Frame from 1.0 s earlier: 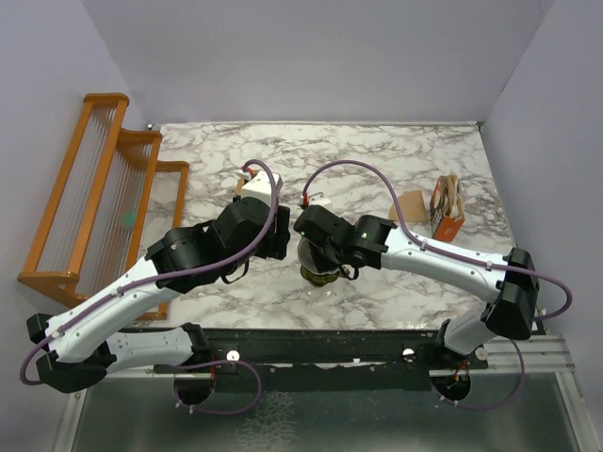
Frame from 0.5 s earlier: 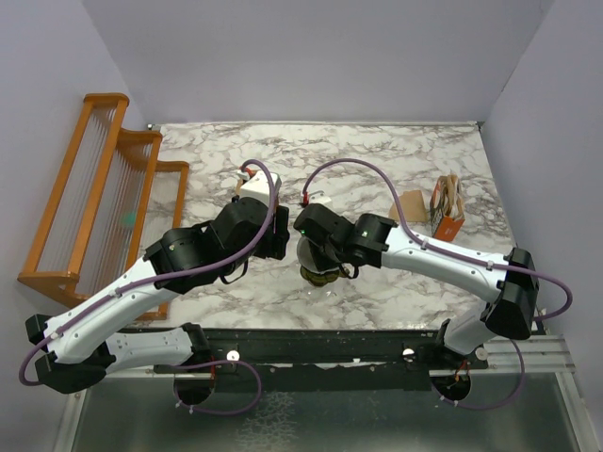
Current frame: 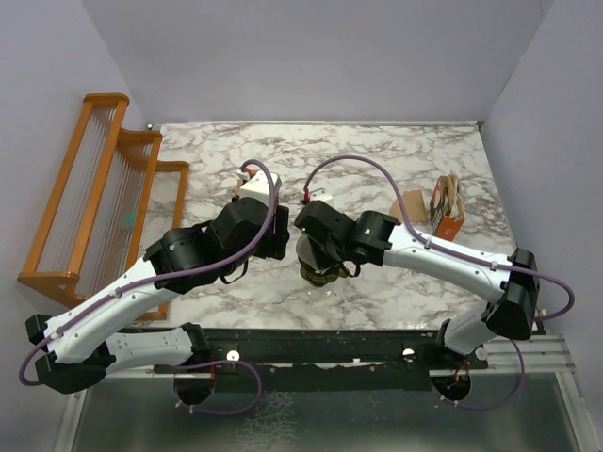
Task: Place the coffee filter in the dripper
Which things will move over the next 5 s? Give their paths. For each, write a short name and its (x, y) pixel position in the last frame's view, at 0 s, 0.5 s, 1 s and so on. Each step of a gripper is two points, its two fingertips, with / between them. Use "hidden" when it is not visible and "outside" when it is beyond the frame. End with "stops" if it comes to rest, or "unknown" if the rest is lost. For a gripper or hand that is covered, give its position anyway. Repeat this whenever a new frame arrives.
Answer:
white paper coffee filter: (321, 249) (321, 249) (321, 249) (321, 249) (321, 249) (321, 249) (321, 245) (319, 230) (316, 201) (319, 183) (319, 183)
dark green glass dripper: (322, 265) (322, 265) (322, 265) (322, 265) (322, 265) (322, 265) (321, 262) (318, 248) (315, 219) (318, 201) (318, 201)
robot's left gripper: (264, 228)/(288, 235) (264, 228)/(288, 235) (265, 238)/(285, 243) (261, 257)/(274, 259) (245, 256)/(273, 260) (232, 254)/(268, 258) (228, 250)/(265, 254) stops
robot's right gripper: (318, 257)/(319, 257) (317, 246)/(317, 246) (354, 224)/(354, 224) (375, 266)/(375, 266) (355, 300)/(355, 300) (330, 302)/(330, 302) (311, 293)/(311, 293) (307, 278)/(307, 278) (302, 245)/(302, 245) (307, 233)/(307, 233) (321, 247)/(321, 247)

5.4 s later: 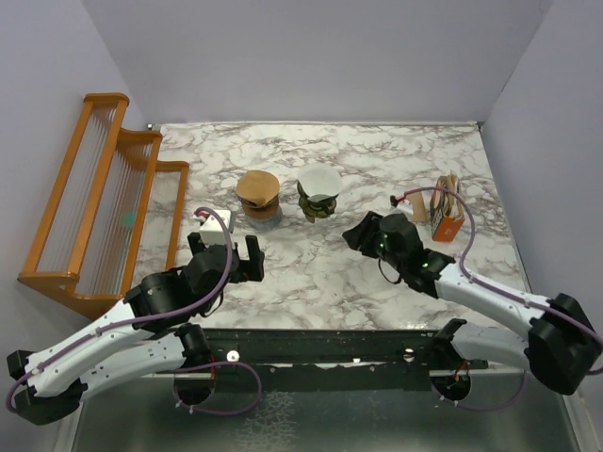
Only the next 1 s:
robot's left gripper: (226, 251)/(263, 254) (235, 229)/(273, 236) (217, 193)/(254, 192)
robot's right gripper: (345, 233)/(357, 237) (360, 190)/(395, 191) (406, 176)/(443, 182)

